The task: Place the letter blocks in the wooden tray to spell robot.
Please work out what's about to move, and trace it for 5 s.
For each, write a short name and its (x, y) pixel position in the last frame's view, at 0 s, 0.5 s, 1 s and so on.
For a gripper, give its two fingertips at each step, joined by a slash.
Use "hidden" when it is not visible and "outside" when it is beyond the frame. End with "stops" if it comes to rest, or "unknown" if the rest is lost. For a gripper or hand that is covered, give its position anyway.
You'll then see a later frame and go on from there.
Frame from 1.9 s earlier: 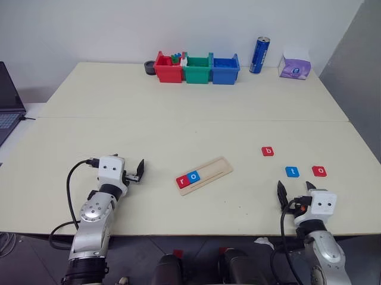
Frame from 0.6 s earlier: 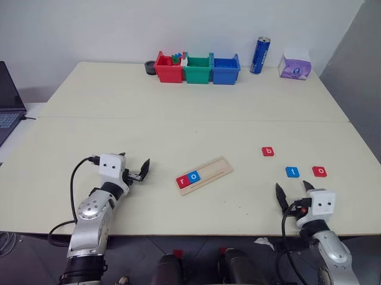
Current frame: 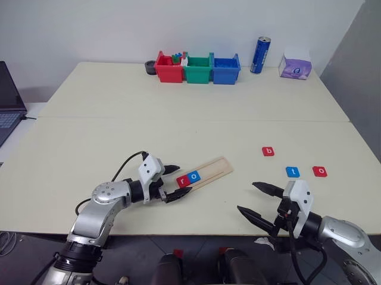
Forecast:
wooden tray: (204, 176) (204, 176) (205, 176) (211, 186) (218, 195) stops
red letter r block: (183, 182) (183, 182) (183, 181) (187, 186) (194, 190) stops
blue letter o block: (193, 177) (193, 177) (193, 176) (199, 185) (205, 191) stops
red letter b block: (268, 151) (268, 151) (268, 151) (270, 152) (270, 152) (271, 152) (270, 152) (270, 152) (270, 152) (266, 154) (263, 171)
left gripper: (193, 188)/(180, 167) (194, 191)/(183, 170) (193, 191)/(183, 172) (194, 199)/(190, 177) (198, 205)/(199, 181) (199, 205)/(200, 179) (201, 198)/(199, 172) (194, 187)/(186, 163) (195, 185)/(188, 160) (198, 184)/(191, 159) (200, 193)/(197, 166)
right gripper: (237, 206)/(252, 183) (234, 205)/(249, 181) (232, 203)/(247, 179) (252, 216)/(265, 190) (248, 221)/(260, 193) (248, 214)/(260, 188) (254, 204)/(268, 179) (257, 158)/(281, 152) (258, 154)/(280, 151) (260, 156)/(273, 154) (258, 173)/(271, 169)

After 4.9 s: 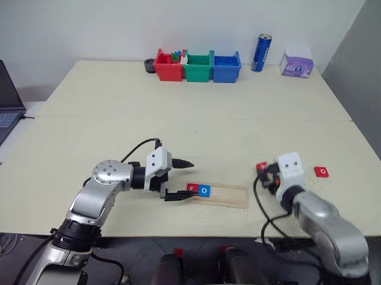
red letter b block: (262, 167) (269, 186) (272, 194) (273, 194) (273, 194) (265, 187) (238, 187) (220, 190) (217, 190) stops
left gripper: (198, 192)/(195, 166) (206, 197)/(204, 168) (210, 199)/(207, 169) (210, 199)/(208, 169) (211, 198)/(209, 169) (196, 194)/(194, 167) (188, 195)/(186, 168) (186, 197)/(184, 170) (186, 197)/(184, 170) (187, 197)/(184, 169) (206, 189)/(202, 161)
right gripper: (257, 169)/(269, 166) (262, 187)/(276, 185) (264, 191)/(280, 182) (265, 193)/(279, 173) (266, 202)/(273, 180) (261, 194)/(265, 178) (236, 193)/(239, 180) (217, 197)/(220, 183) (214, 197)/(216, 183) (213, 192)/(217, 168) (237, 187)/(249, 170)

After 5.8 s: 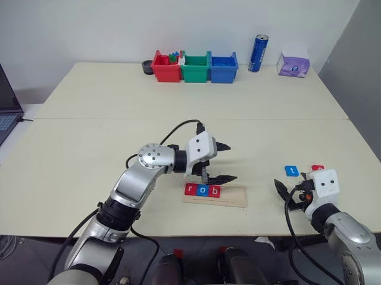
red letter o block: (319, 170) (321, 171) (322, 171) (303, 176) (276, 184) (269, 192) (270, 193) (270, 193) (262, 191) (240, 186) (229, 194)
left gripper: (238, 177)/(231, 148) (246, 178)/(238, 149) (249, 177)/(241, 148) (237, 181)/(232, 152) (222, 188)/(220, 158) (224, 190)/(222, 159) (222, 189)/(219, 158) (218, 189)/(216, 159) (211, 191)/(210, 161) (198, 192)/(197, 163) (198, 194)/(198, 165)
right gripper: (274, 179)/(301, 173) (295, 173)/(319, 170) (309, 170)/(327, 166) (294, 176)/(311, 172) (267, 183)/(284, 181) (259, 189)/(276, 185) (255, 181)/(277, 169) (265, 202)/(273, 181) (258, 198)/(263, 181) (237, 192)/(240, 179) (227, 200)/(229, 186)

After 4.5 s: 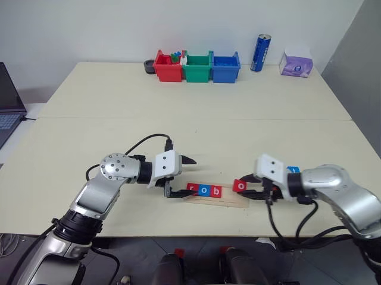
red letter o block: (240, 186) (229, 194) (230, 193) (230, 193) (229, 193) (229, 193) (229, 193) (225, 192) stops
left gripper: (198, 192)/(197, 163) (198, 194)/(198, 165) (200, 195)/(199, 166) (200, 195)/(200, 166) (198, 196)/(198, 167) (192, 198)/(192, 169) (185, 199)/(184, 170) (185, 199)/(184, 170) (192, 197)/(190, 168) (212, 191)/(209, 161) (223, 183)/(218, 153)
right gripper: (237, 192)/(240, 179) (227, 200)/(229, 186) (228, 200)/(230, 181) (231, 196)/(234, 178) (238, 189)/(239, 183) (239, 193)/(240, 191) (235, 194)/(236, 192) (231, 193)/(232, 190) (236, 188)/(240, 184) (268, 174)/(282, 164) (279, 172)/(297, 167)

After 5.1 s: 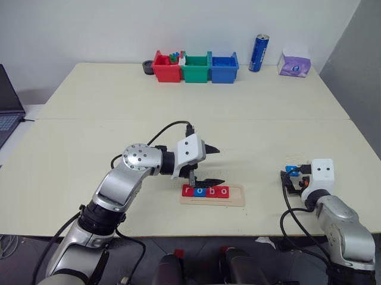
blue letter t block: (292, 171) (297, 176) (270, 188) (263, 190) (263, 190) (263, 190) (263, 190) (251, 191) (236, 193) stops
left gripper: (225, 181)/(220, 151) (223, 181)/(218, 153) (217, 185)/(213, 156) (215, 186)/(212, 158) (214, 187)/(211, 159) (214, 187)/(211, 159) (213, 188)/(210, 159) (206, 189)/(203, 161) (200, 190)/(198, 163) stops
right gripper: (282, 172)/(300, 168) (288, 177)/(303, 173) (263, 189)/(277, 185) (252, 181)/(271, 175) (249, 178)/(270, 167) (254, 204)/(261, 180) (260, 200)/(264, 179) (249, 198)/(252, 185) (235, 200)/(236, 186) (237, 202)/(237, 184) (236, 204)/(237, 184)

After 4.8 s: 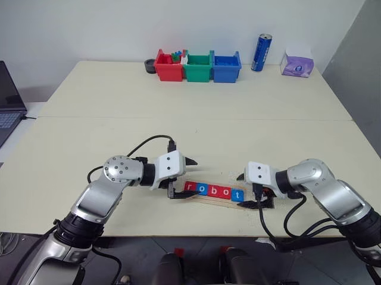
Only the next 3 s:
right gripper: (236, 204)/(236, 179) (236, 204)/(237, 190) (233, 205)/(235, 202) (235, 204)/(236, 201) (232, 201)/(233, 199) (234, 206)/(234, 204) (235, 208)/(235, 206)

